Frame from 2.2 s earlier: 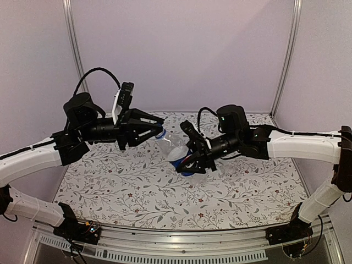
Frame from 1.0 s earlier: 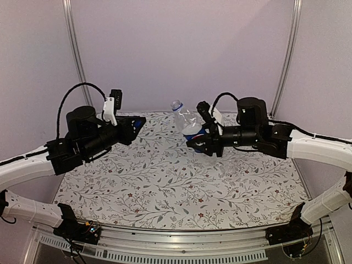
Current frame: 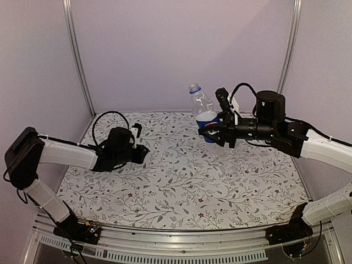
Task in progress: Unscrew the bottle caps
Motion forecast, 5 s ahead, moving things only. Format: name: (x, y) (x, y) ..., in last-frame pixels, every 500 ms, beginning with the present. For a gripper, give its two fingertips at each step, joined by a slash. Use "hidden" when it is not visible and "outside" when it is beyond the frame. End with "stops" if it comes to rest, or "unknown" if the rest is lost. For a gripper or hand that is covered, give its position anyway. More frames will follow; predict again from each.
Pepsi bottle with blue label: (208, 119) (207, 124) (205, 127) (203, 131) (198, 138) (193, 147) (191, 150) (185, 148) (169, 142) (158, 139) (158, 139)
blue bottle cap: (145, 151) (145, 153) (144, 162) stops
robot's left gripper: (142, 149)/(147, 150) (141, 150)/(146, 151) (144, 159)/(148, 160) (140, 159)/(151, 162) (148, 123)/(158, 127) (166, 116)/(171, 121) (177, 121)/(179, 124) (176, 120)/(178, 123) (159, 115)/(164, 118) (152, 116)/(158, 118) (154, 118)/(159, 120)
robot's right gripper: (199, 131)/(204, 123) (200, 134)/(204, 127) (198, 137)/(202, 130) (197, 138)/(201, 131) (191, 147)/(195, 140) (187, 156)/(189, 150) (185, 158)/(186, 152) (185, 163)/(187, 149) (190, 155)/(198, 140) (195, 145)/(207, 131) (198, 145)/(211, 132)

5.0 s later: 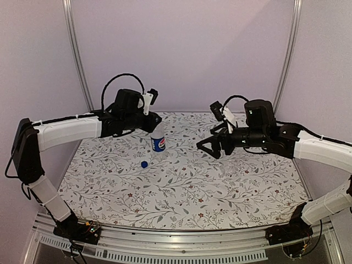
clear unlabelled bottle: (228, 159) (228, 159) (228, 159) (228, 159) (228, 159) (222, 158) (201, 153) (182, 156) (179, 157) stops
white bottle cap: hidden hidden (231, 141) (231, 141) (231, 141) (227, 139) (210, 133) (193, 137) (190, 136) (190, 136) (185, 136)
robot's left gripper: (154, 118)/(159, 120) (148, 116)/(165, 122) (130, 108)/(149, 113) (124, 114)/(143, 118) (125, 115)/(143, 118) (126, 116)/(144, 120) (154, 135)/(168, 150) (170, 145)/(186, 164) (175, 149)/(188, 166) (178, 155)/(185, 166) (177, 161)/(184, 170)
robot's right gripper: (198, 145)/(211, 132) (202, 144)/(218, 132) (224, 132)/(244, 125) (229, 140)/(241, 136) (230, 141)/(239, 139) (229, 142)/(235, 140) (205, 133)/(209, 130) (190, 137)/(192, 135) (188, 137)/(190, 134) (187, 137)/(189, 135) (181, 130)/(186, 124)

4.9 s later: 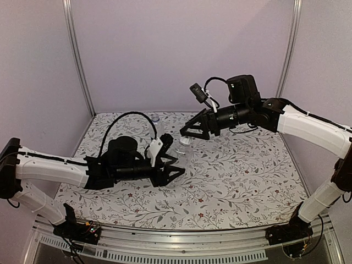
clear unlabelled bottle: (179, 160) (179, 158) (180, 159) (180, 160) (179, 164) (179, 173) (180, 167) (182, 151) stops
white bottle cap: (186, 137) (182, 132) (182, 131) (182, 132) (182, 137) (181, 143) (181, 137) (183, 122) stops
robot's left gripper: (176, 160)/(184, 170) (180, 155)/(186, 163) (181, 156)/(187, 164) (181, 156)/(187, 163) (182, 161)/(186, 169) (186, 175)/(184, 185) (183, 160)/(185, 168) (182, 149)/(190, 155) (181, 148)/(190, 154) (179, 147)/(188, 153) (178, 148)/(187, 154)
robot's right gripper: (181, 132)/(186, 126) (175, 129)/(181, 123) (175, 131)/(180, 126) (176, 128)/(179, 126) (176, 132)/(177, 130) (179, 146)/(175, 142) (177, 141)/(173, 132) (177, 117)/(186, 111) (174, 117)/(184, 114) (175, 119)/(183, 117) (176, 122)/(180, 120)

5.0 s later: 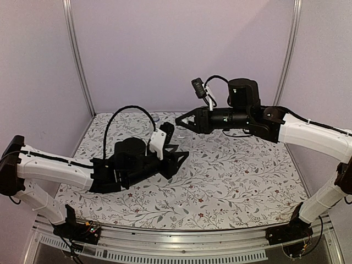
clear unlabelled bottle: (180, 148) (179, 163) (180, 169) (182, 158) (183, 150) (182, 147) (181, 149) (183, 159) (185, 168) (184, 164) (181, 151)
white bottle cap: (185, 120) (184, 133) (185, 139) (185, 130) (186, 123) (186, 119) (187, 122) (189, 130) (190, 138) (188, 133) (183, 123)
robot's left gripper: (178, 148)/(187, 153) (183, 162)/(186, 171) (185, 173)/(184, 183) (183, 157)/(187, 165) (184, 150)/(192, 157) (180, 147)/(189, 153) (178, 148)/(187, 154) (185, 153)/(190, 161) (193, 176)/(190, 185) (190, 165)/(190, 174) (182, 152)/(188, 158)
robot's right gripper: (176, 122)/(180, 120) (181, 136)/(179, 131) (186, 146)/(180, 140) (190, 118)/(189, 107) (179, 111)/(192, 108) (176, 119)/(185, 116) (177, 122)/(181, 120) (179, 126)/(180, 123) (191, 146)/(184, 141) (186, 141)/(178, 127) (183, 113)/(191, 105)

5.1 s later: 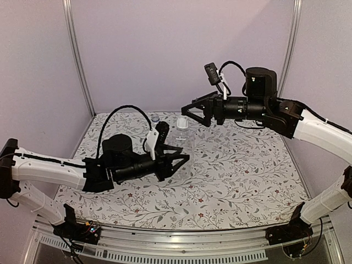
clear unlabelled bottle: (181, 150) (178, 146) (176, 146) (176, 152) (178, 161) (179, 166) (179, 156) (178, 146) (178, 140) (178, 140) (180, 152)
white bottle cap: (183, 123) (180, 119) (180, 120) (180, 125) (183, 133) (184, 137) (183, 128) (182, 118) (181, 112) (181, 112) (182, 123)
robot's left gripper: (182, 150)/(188, 157) (178, 146)/(185, 151) (176, 146)/(184, 151) (182, 154)/(186, 162) (184, 177)/(180, 188) (183, 164)/(184, 174) (181, 146)/(188, 154) (178, 138)/(186, 144) (178, 137)/(186, 144) (178, 138)/(185, 144) (184, 155)/(186, 165)
robot's right gripper: (182, 111)/(192, 104) (173, 118)/(185, 113) (174, 120)/(178, 118) (177, 128)/(178, 124) (187, 151)/(181, 144) (182, 141)/(176, 127) (179, 111)/(189, 102) (175, 113)/(187, 105) (173, 115)/(181, 110) (174, 114)/(177, 111) (179, 130)/(177, 124)

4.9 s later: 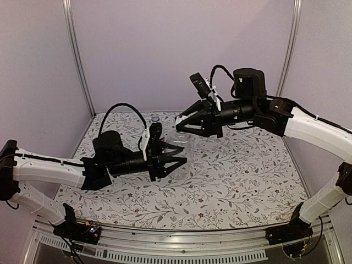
clear unlabelled bottle: (180, 151) (180, 157) (179, 150) (177, 143) (176, 142) (176, 144) (180, 157) (180, 161) (179, 157) (178, 147) (175, 144)
white bottle cap: (181, 123) (182, 127) (180, 121) (178, 114) (179, 114) (179, 115) (183, 126) (184, 131) (184, 128) (179, 119) (177, 116)
robot's left gripper: (183, 150)/(186, 160) (185, 163)/(184, 173) (180, 148)/(184, 157) (178, 141)/(184, 148) (176, 141)/(183, 147) (177, 142)/(183, 149) (185, 156)/(186, 166) (186, 162)/(185, 172) (185, 159)/(185, 169) (179, 145)/(184, 153) (175, 142)/(181, 149)
robot's right gripper: (177, 126)/(177, 121) (183, 139)/(175, 128) (186, 123)/(185, 107) (172, 109)/(186, 102) (169, 115)/(179, 110) (170, 116)/(174, 113) (179, 129)/(177, 122) (181, 135)/(177, 126) (181, 137)/(176, 118) (181, 110)/(189, 98) (171, 109)/(184, 102)

